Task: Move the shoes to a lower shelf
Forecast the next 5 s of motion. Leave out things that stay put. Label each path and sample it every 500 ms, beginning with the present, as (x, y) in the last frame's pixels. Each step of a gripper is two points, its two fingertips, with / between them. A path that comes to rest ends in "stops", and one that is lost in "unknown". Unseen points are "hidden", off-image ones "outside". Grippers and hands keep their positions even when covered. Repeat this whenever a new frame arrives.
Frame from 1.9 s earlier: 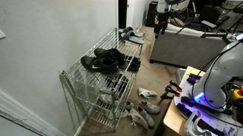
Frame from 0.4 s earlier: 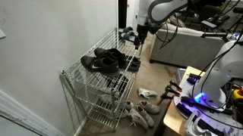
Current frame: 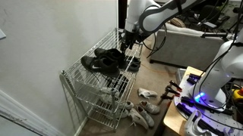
black sneaker: (101, 66) (101, 66) (101, 66) (101, 66) (101, 65) (103, 62) (113, 55) (129, 48) (140, 46) (148, 45) (158, 43)
black sneaker: (111, 58) (111, 58) (111, 58) (111, 58) (111, 58) (112, 57) (120, 51) (136, 45) (146, 43) (154, 42) (165, 39)
gripper: (130, 49)/(124, 54) (124, 50)/(117, 55) (120, 54)/(113, 60) (117, 60)/(111, 65) (115, 61)/(112, 63) (116, 60)/(115, 61) (122, 53)/(120, 54) (139, 46)/(138, 47) (152, 46)/(151, 46) (155, 45)/(154, 46) (156, 44)/(155, 45)

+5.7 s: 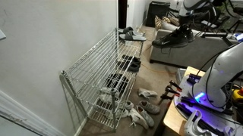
black sneaker: (171, 40) (170, 44) (170, 48) (169, 49) (165, 53) (161, 55) (157, 54) (153, 54) (153, 56) (152, 57) (149, 54)
black sneaker: (179, 36) (178, 39) (178, 43) (177, 44) (171, 49) (166, 51) (161, 50) (157, 50) (156, 52) (154, 53) (151, 50)
gripper: (180, 38)/(179, 39) (182, 42)/(181, 43) (178, 46)/(177, 46) (178, 46)/(177, 47) (172, 51)/(171, 51) (168, 53)/(166, 54) (163, 51)/(162, 52) (159, 50)/(158, 51) (159, 52)/(159, 53) (157, 53)/(157, 53) (154, 49)/(154, 49)

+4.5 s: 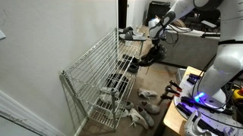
black sneaker: (152, 57) (149, 54) (147, 53) (146, 54) (145, 54) (139, 52) (137, 51) stops
black sneaker: (155, 53) (151, 50) (150, 50) (148, 51) (148, 51) (143, 49) (140, 48) stops
gripper: (158, 53)/(157, 54) (154, 49)/(154, 50) (152, 49)/(152, 50) (151, 51)/(150, 52) (151, 52)/(150, 53) (146, 49)/(145, 50) (144, 50)/(143, 50) stops

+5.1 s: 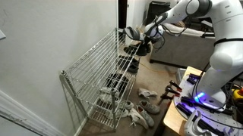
black sneaker: (136, 50) (136, 52) (135, 54) (134, 55) (132, 53) (129, 51) (129, 52) (129, 53) stops
black sneaker: (139, 47) (139, 49) (139, 51) (138, 51) (135, 50) (133, 48) (133, 49) (133, 50) stops
grey slide sandal: (134, 34) (136, 43) stops
gripper: (143, 49)/(142, 49) (143, 51)/(143, 51) (142, 52)/(142, 52) (141, 54)/(141, 55) (137, 52)/(137, 52) (136, 50)/(135, 51) (136, 52)/(136, 52) (137, 52)/(136, 53) (138, 51)/(136, 53) (140, 48)/(137, 50) (141, 45)/(138, 48)

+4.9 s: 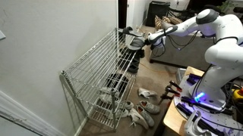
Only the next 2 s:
gripper: (140, 46)/(138, 48) (144, 45)/(142, 48) (149, 46)/(147, 48) (152, 43)/(150, 45) (153, 44)/(151, 45)

